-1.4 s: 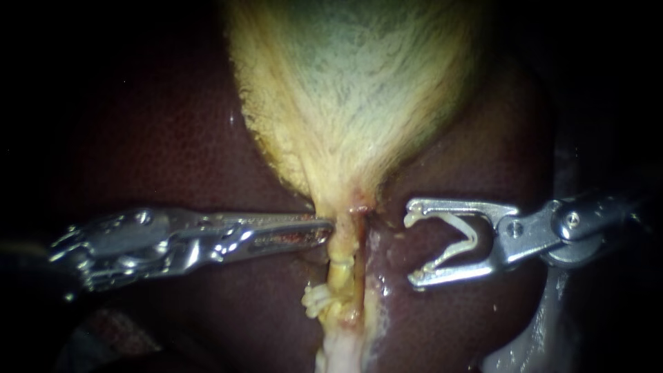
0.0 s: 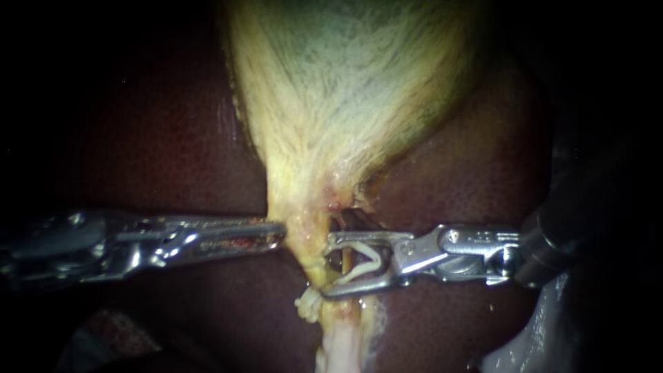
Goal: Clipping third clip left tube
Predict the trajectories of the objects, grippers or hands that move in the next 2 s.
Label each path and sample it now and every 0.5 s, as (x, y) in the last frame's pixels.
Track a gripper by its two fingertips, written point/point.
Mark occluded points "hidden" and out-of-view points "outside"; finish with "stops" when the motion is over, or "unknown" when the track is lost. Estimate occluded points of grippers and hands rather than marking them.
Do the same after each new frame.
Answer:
white surgical clip: (352, 265) (321, 295) (308, 283) (307, 265) (317, 264)
left gripper: (286, 228)/(282, 239) (292, 225)/(289, 237) (296, 224)/(292, 236) stops
right gripper: (327, 238)/(323, 293) (293, 270)/(293, 328) (280, 257)/(278, 313) (278, 256)/(275, 281) (288, 257)/(287, 275)

